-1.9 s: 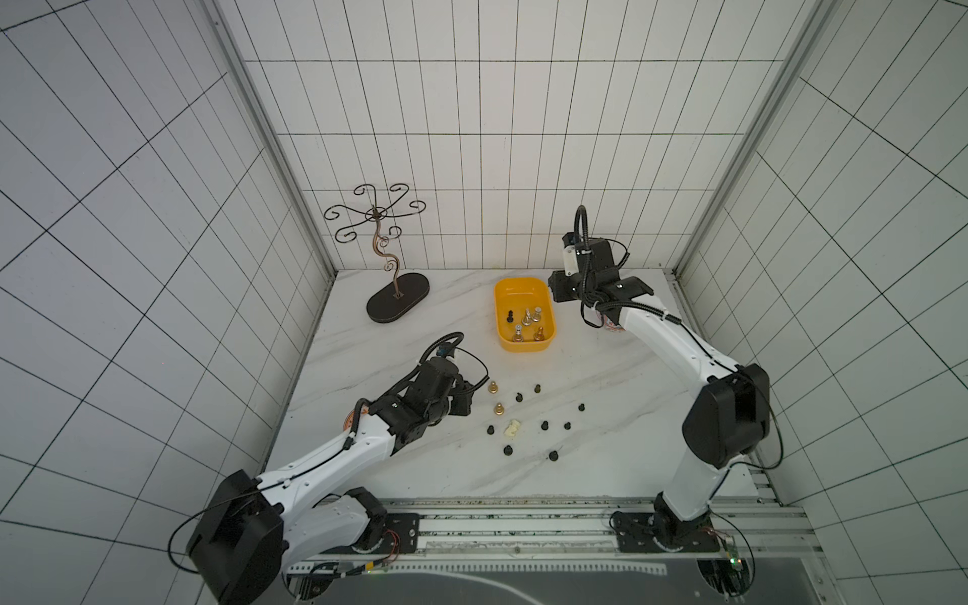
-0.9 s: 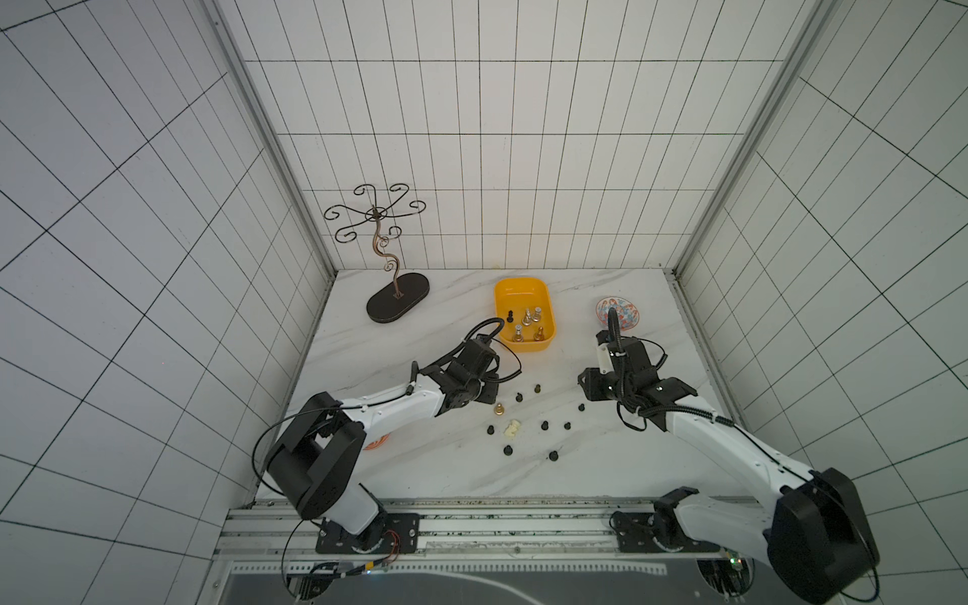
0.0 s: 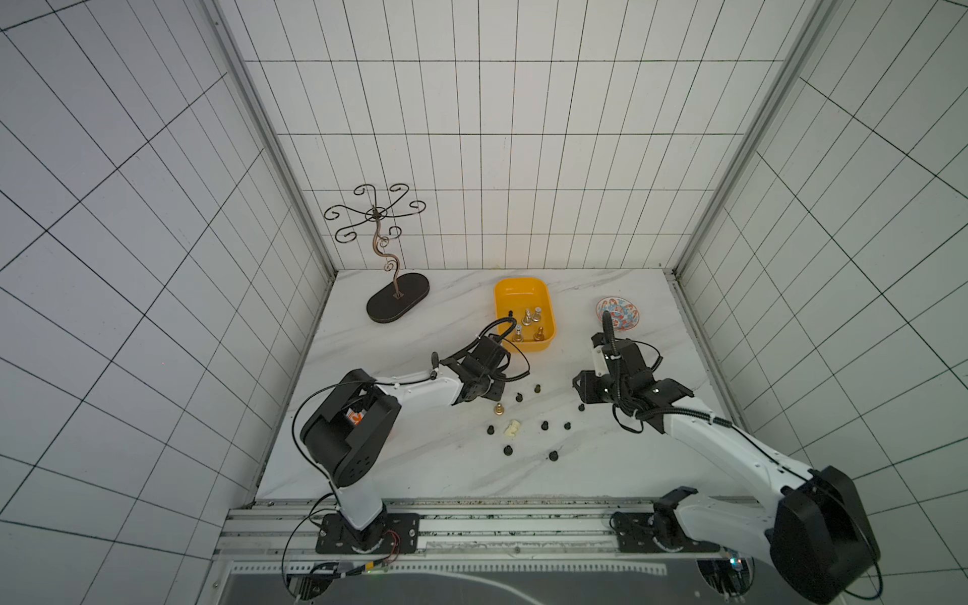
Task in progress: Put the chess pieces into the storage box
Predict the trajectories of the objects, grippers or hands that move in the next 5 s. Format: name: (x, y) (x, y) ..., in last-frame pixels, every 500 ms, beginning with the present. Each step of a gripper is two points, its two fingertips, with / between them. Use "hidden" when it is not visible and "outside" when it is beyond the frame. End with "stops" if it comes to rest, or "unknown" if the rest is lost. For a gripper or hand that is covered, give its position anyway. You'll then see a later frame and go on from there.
left gripper: (490, 383)/(498, 390) (490, 384)/(496, 389) (498, 361)/(504, 366) (508, 315)/(514, 319) (510, 304)/(516, 307) (511, 303)/(517, 306) (511, 306)/(518, 310) (511, 304)/(519, 308) (508, 296)/(518, 301) (496, 293)/(506, 299) (474, 332)/(484, 340)

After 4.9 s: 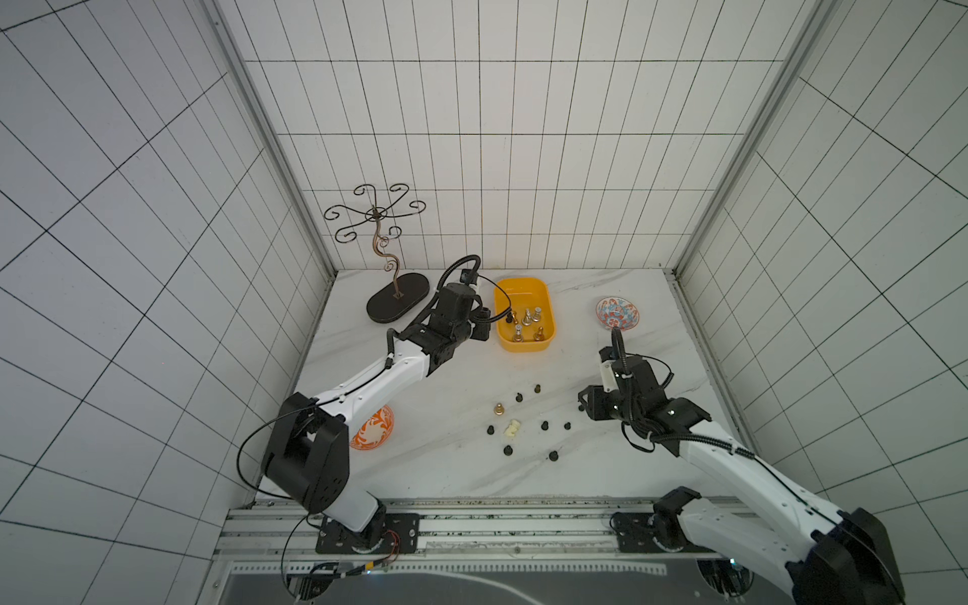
black chess piece: (544, 425) (544, 425) (544, 425) hidden hidden hidden hidden hidden hidden hidden (531, 315)
left gripper: (476, 325)/(487, 333) (463, 360)/(472, 368) (460, 374)/(469, 381) (458, 377)/(467, 385) (458, 378)/(467, 386) (458, 378)/(467, 386) (456, 380)/(465, 387) (455, 383)/(464, 390) stops
right gripper: (578, 404)/(584, 393) (563, 417)/(569, 407) (543, 431)/(549, 420) (541, 427)/(547, 420) (541, 427)/(546, 420) (541, 402)/(546, 396) (540, 342)/(545, 337) (536, 305)/(541, 301) (530, 302)/(535, 298) (531, 297)/(536, 291) (537, 284)/(542, 276)

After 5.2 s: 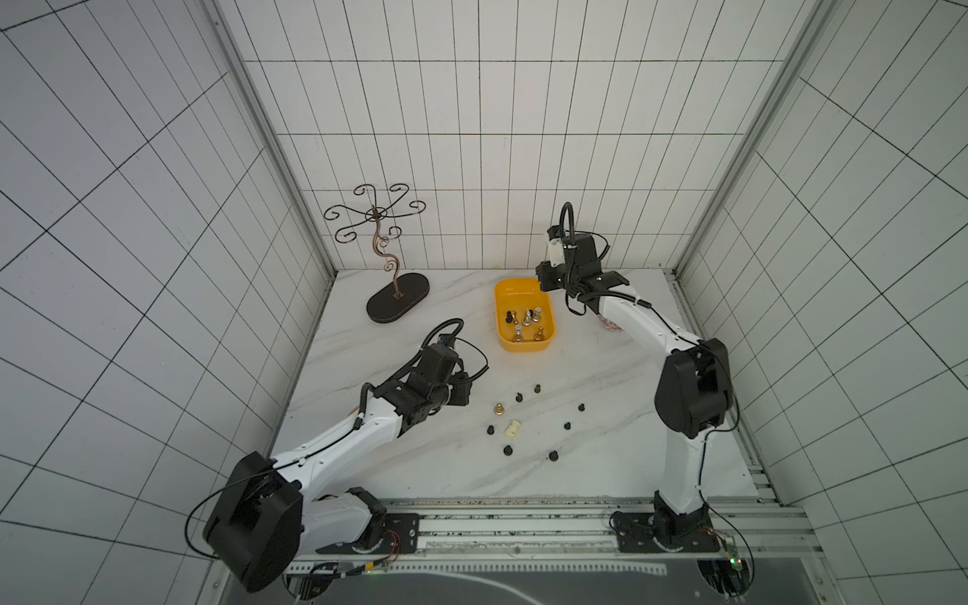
left gripper: (460, 389)/(469, 396) (464, 390)/(473, 398) (470, 393)/(479, 402) (476, 402)/(485, 411) (483, 407)/(492, 416) (492, 405)/(501, 412) (496, 405)/(503, 410) (499, 402)/(505, 407) (507, 354)/(513, 358) (502, 303)/(508, 308) (503, 298)/(509, 302)
right gripper: (538, 280)/(544, 271) (560, 322)/(566, 312) (575, 361)/(581, 351) (578, 383)/(584, 373) (578, 398)/(584, 387) (578, 399)/(584, 388) (578, 399)/(584, 389) (579, 399)/(585, 389) (579, 401)/(585, 390) (579, 406)/(585, 395) (578, 409)/(584, 400)

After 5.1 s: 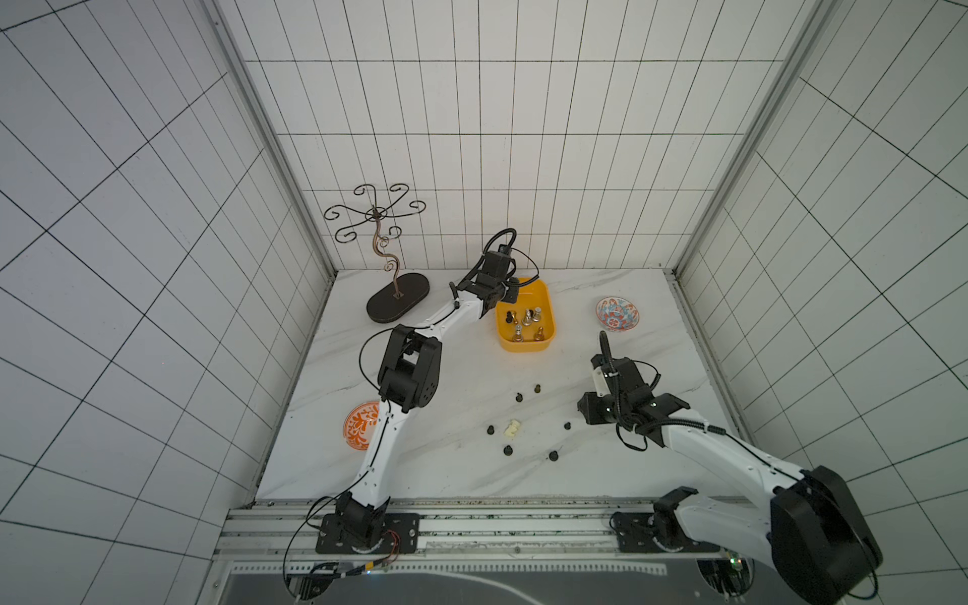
left gripper: (504, 296)/(510, 301) (502, 299)/(513, 306) (502, 296)/(513, 302) (489, 303)/(499, 309) (474, 338)/(483, 345) (467, 368)/(476, 376) (465, 385)/(474, 392) (461, 389)/(470, 398) (458, 394)/(467, 403) (455, 400)/(464, 409) (454, 404)/(463, 413)
right gripper: (578, 410)/(584, 401) (578, 410)/(584, 401) (578, 413)/(584, 402) (580, 412)/(587, 402) (581, 410)/(587, 401) (579, 409)/(585, 403) (570, 390)/(575, 386) (548, 345)/(552, 340) (528, 309)/(532, 304) (519, 310)/(524, 305) (514, 309)/(519, 303)

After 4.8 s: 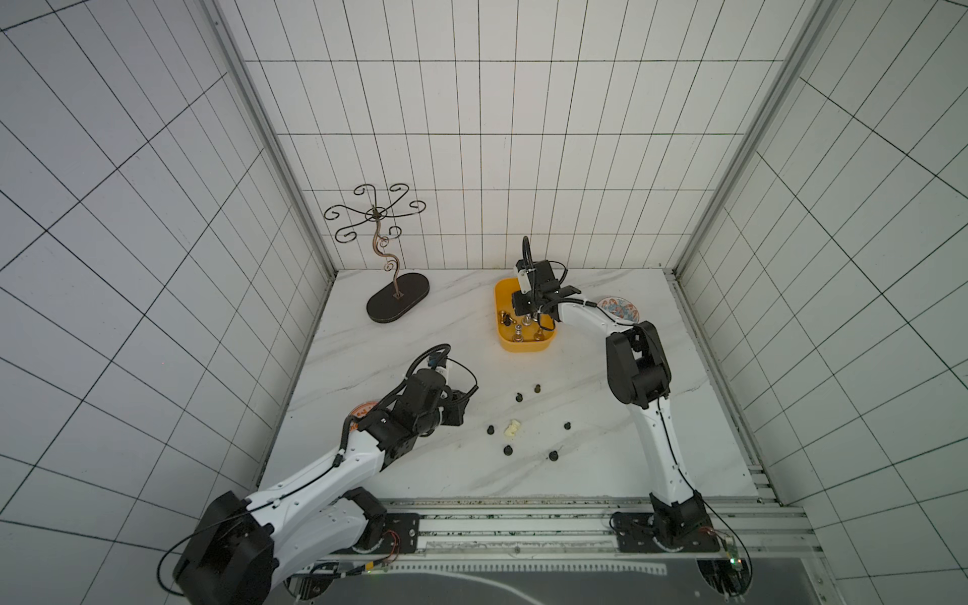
left gripper: (454, 404)/(463, 413) (454, 404)/(463, 413) (456, 410)/(465, 420) (463, 421)/(472, 430) (478, 424)/(486, 434) (486, 426)/(493, 434) (487, 427)/(493, 433) (490, 375)/(496, 380) (497, 324)/(503, 328) (506, 302)/(512, 307) (505, 297)/(513, 302)
right gripper: (514, 310)/(519, 306) (513, 307)/(520, 299) (528, 312)/(534, 303) (547, 334)/(553, 324) (560, 365)/(566, 354) (565, 369)/(571, 359) (568, 369)/(574, 358) (573, 368)/(579, 358) (578, 369)/(584, 358) stops

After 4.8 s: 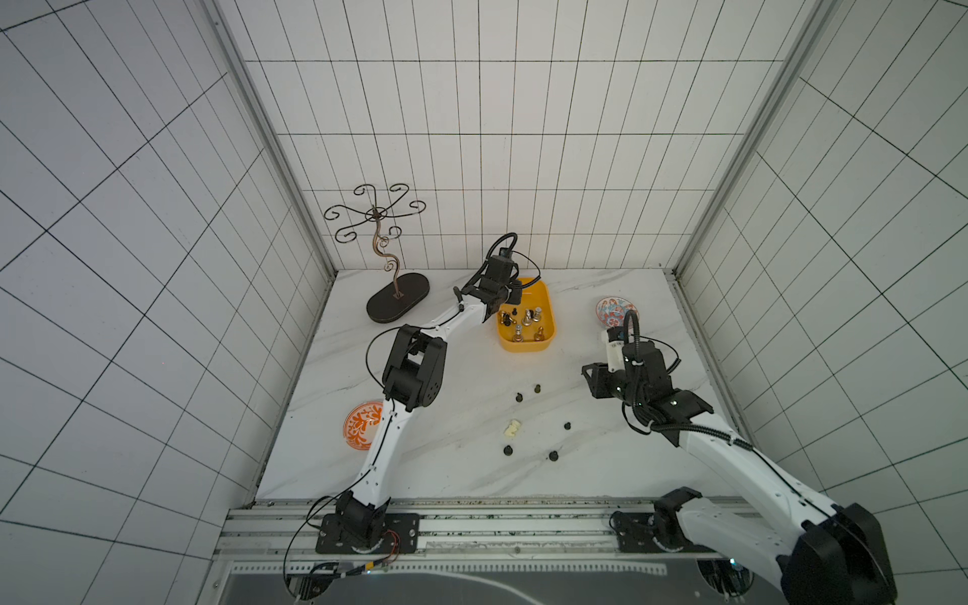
left gripper: (507, 298)/(513, 302) (503, 297)/(513, 302) (485, 299)/(496, 305) (471, 325)/(481, 332) (460, 360)/(469, 368) (463, 374)/(472, 382) (464, 377)/(473, 385) stops
right gripper: (582, 375)/(588, 365) (582, 375)/(588, 365) (579, 380)/(585, 369) (572, 399)/(578, 389) (564, 423)/(570, 414) (564, 427)/(571, 419) (565, 427)/(570, 421) (565, 424)/(570, 420) (564, 420)/(569, 416) (554, 368)/(558, 363) (543, 306)/(548, 301)

